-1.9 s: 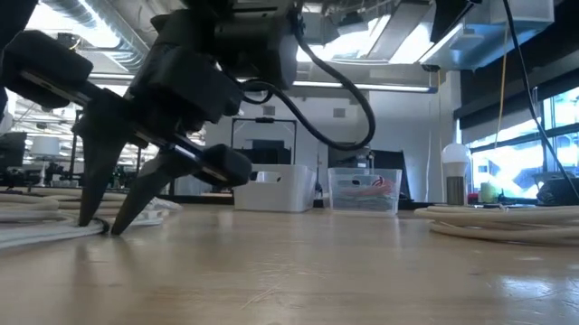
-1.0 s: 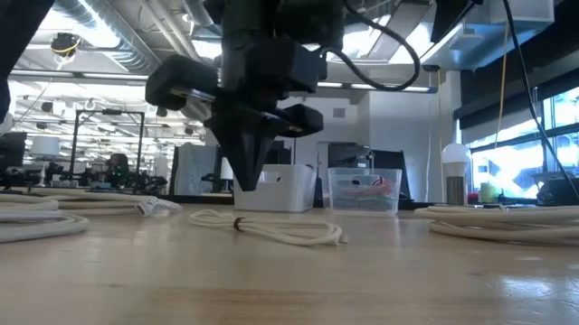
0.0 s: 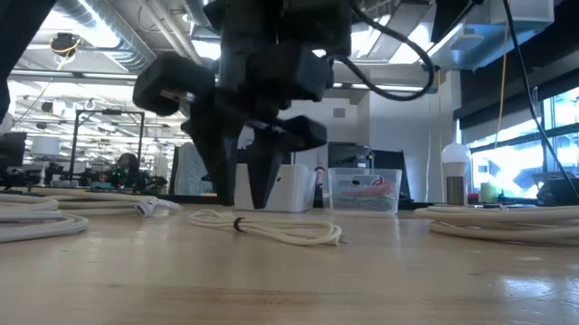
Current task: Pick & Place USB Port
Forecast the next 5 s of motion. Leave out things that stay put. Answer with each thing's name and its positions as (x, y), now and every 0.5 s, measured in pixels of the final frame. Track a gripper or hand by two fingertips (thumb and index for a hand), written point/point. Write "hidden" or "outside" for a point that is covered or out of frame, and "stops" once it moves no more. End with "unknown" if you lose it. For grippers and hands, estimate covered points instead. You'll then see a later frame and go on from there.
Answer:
small white cable bundle: (266, 227) (285, 149) (305, 70) (315, 17) (310, 4) (310, 3) (310, 3) hidden (373, 77) (363, 127) (356, 159)
robot's left gripper: (254, 205)/(225, 201) (235, 232)/(230, 232) (258, 133)/(258, 132) outside outside outside outside outside outside outside outside
robot's right gripper: (433, 43)/(435, 43) (433, 43)/(435, 43) (433, 43)/(435, 43) (411, 34)/(413, 35) outside outside outside outside (366, 67)/(366, 67) (344, 135)/(344, 136) (343, 162)/(343, 163)

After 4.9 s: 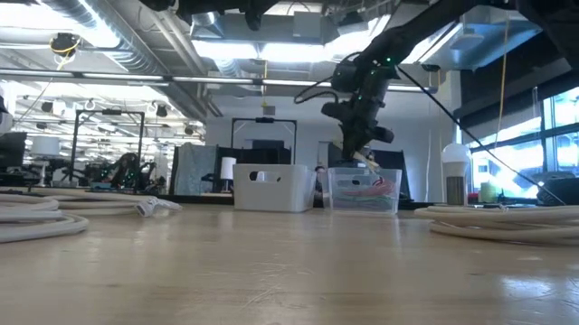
small white cable bundle: (356, 155) (357, 173) (357, 192) (356, 200) stops
coiled white power cord: (101, 203) (101, 203) (101, 203) (101, 203) (101, 203) (101, 203) (101, 203) (101, 203) (101, 203) (103, 203) (113, 187)
robot's left gripper: outside outside outside (291, 1)/outside (286, 0)/outside (200, 56)/(197, 43) (136, 121)/(130, 115) (123, 167)/(113, 162) (134, 196)/(123, 195) (126, 214)/(118, 214) (133, 192)/(131, 192)
robot's right gripper: (343, 159)/(344, 160) (344, 172)/(344, 172) (346, 201)/(347, 201) (340, 196)/(349, 198) (344, 145)/(351, 147) (356, 55)/(362, 61) (351, 43)/(356, 49) stops

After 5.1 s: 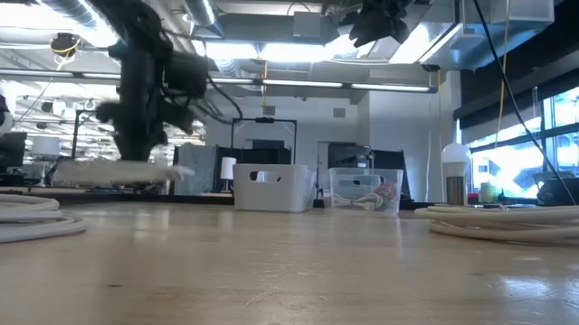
coiled white power cord: (120, 172) (201, 51) (262, 13) (278, 66) (284, 112) (278, 147) (279, 161) (288, 162) (297, 153) (299, 160) (302, 167)
human hand: outside outside outside outside outside outside outside outside outside (67, 18)/(51, 61) (82, 12)/(64, 50)
robot's left gripper: (137, 179)/(136, 178) (206, 76)/(206, 75) (271, 25)/(271, 24) (288, 86)/(287, 84) (305, 127)/(305, 126) (296, 147)/(296, 147) (287, 150)/(287, 151) (299, 148)/(298, 150) (315, 130)/(314, 132) (306, 142)/(306, 143) (312, 151)/(310, 155)

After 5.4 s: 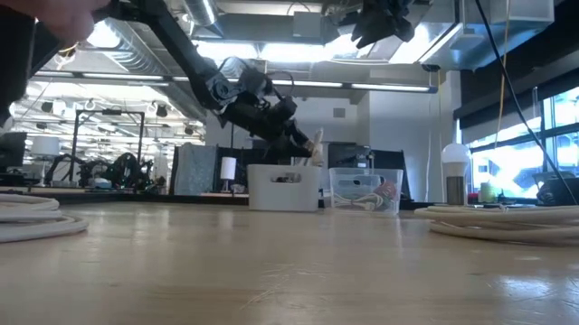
coiled white power cord: (308, 166) (304, 171) (302, 174) (299, 178) (293, 185) stops
coiled white cable: (23, 218) (23, 218) (23, 218) (23, 218) (23, 218) (23, 218) (23, 218) (23, 218) (23, 218) (25, 218) (136, 165)
robot's left gripper: (312, 146)/(311, 154) (304, 144)/(302, 151) (297, 156)/(293, 163) (310, 134)/(306, 140) (272, 131)/(267, 134) (183, 78)/(174, 68) (59, 114)/(28, 98) (91, 155)/(63, 150) (62, 184)/(29, 179) (56, 216)/(23, 214) (119, 182)/(117, 182)

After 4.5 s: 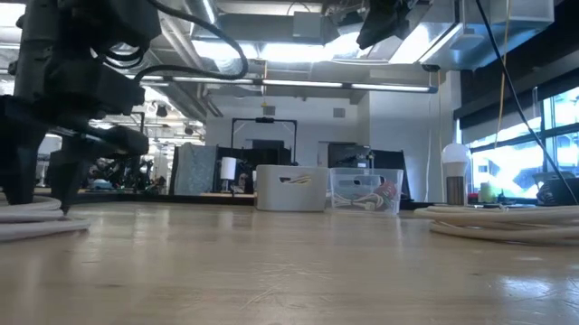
coiled white cable: (25, 218) (136, 165) (247, 112) (271, 120) (275, 143) (278, 166) (272, 174) (292, 171) (290, 176) stops
robot's left gripper: (56, 216)/(23, 214) (119, 182)/(117, 182) (262, 92)/(262, 92) (281, 89)/(280, 89) (296, 122)/(296, 122) (280, 156)/(280, 156) (282, 174)/(282, 174) (299, 154)/(299, 156) (292, 153)/(291, 154) (292, 86)/(290, 82) (282, 61)/(281, 59)
robot's right gripper: (357, 44)/(360, 49) (354, 41)/(356, 46) (353, 40)/(356, 46) (353, 40)/(357, 46) (352, 39)/(356, 45) (362, 48)/(367, 54) (362, 48)/(366, 54) (362, 48)/(366, 54) (362, 48)/(367, 54) (385, 56)/(389, 63) (474, 41)/(482, 51)

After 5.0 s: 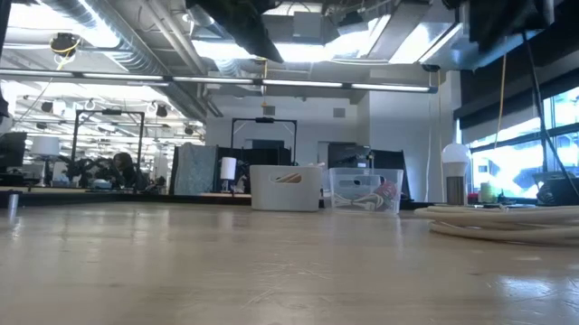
coiled white cable: (511, 224) (511, 224) (510, 223) (509, 221) (455, 144) (401, 23) (375, 10) (360, 2) hidden hidden hidden
robot's left gripper: (282, 61)/(281, 59) (287, 58)/(285, 57) (287, 58)/(285, 57) (287, 58)/(286, 56) (287, 58)/(286, 56) (295, 36)/(292, 29) outside (324, 2)/outside outside outside outside
robot's right gripper: (474, 41)/(482, 51) (501, 143)/(516, 155) (500, 177)/(516, 184) (503, 215)/(515, 222) (464, 174)/(465, 174) (417, 2)/(418, 2) outside outside outside outside outside

